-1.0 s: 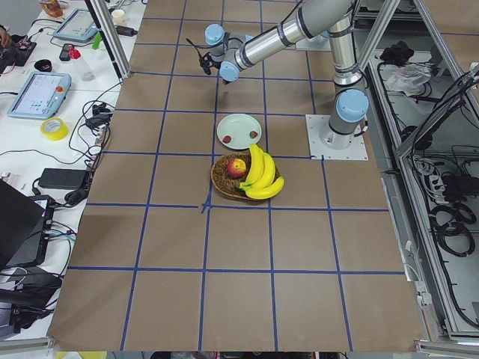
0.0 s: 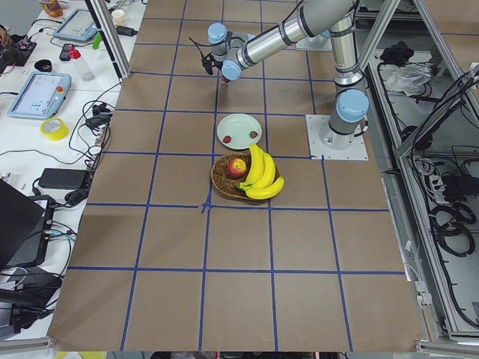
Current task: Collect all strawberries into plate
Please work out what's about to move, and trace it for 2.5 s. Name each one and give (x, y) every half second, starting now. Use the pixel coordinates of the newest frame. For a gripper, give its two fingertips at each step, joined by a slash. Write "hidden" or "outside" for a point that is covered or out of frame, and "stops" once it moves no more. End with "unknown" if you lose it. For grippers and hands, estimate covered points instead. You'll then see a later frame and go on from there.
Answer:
red strawberry: (227, 80) (229, 93) (231, 105) (233, 118) (229, 123) (225, 129)
robot's left gripper: (228, 83)/(226, 78) (221, 91)/(219, 87) (226, 112)/(225, 108) (235, 121)/(233, 117) (230, 122)/(227, 111) (219, 105)/(215, 91)

